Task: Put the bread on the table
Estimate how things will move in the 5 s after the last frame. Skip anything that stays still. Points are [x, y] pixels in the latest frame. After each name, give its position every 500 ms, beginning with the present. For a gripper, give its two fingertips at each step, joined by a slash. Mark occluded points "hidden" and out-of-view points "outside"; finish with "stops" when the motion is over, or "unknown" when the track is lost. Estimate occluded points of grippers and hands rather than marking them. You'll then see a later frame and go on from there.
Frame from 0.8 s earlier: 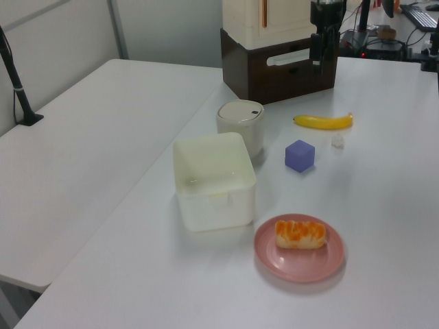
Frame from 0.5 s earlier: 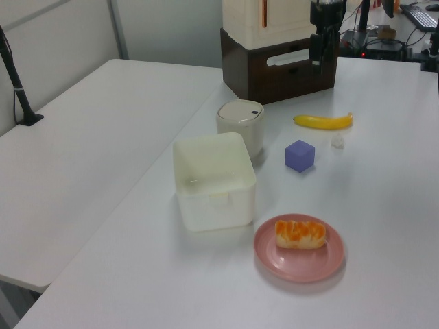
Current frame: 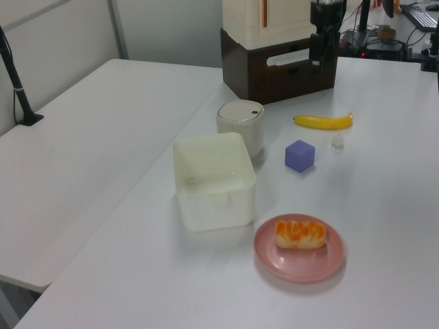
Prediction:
toasted bread roll: [300, 234] [300, 234] [300, 234] [300, 234] [300, 234] [300, 234] [300, 234] [300, 233] [308, 202] [313, 185] [316, 183]
gripper: [329, 60]/[318, 72] [328, 60]/[317, 73] [327, 63]/[316, 75] [323, 65]/[313, 77] [310, 97]/[305, 111] [303, 170]/[299, 190] [304, 215]/[302, 240] [300, 221]/[298, 242] [305, 199]/[305, 209] [313, 162]/[314, 175] [308, 128]/[305, 148]

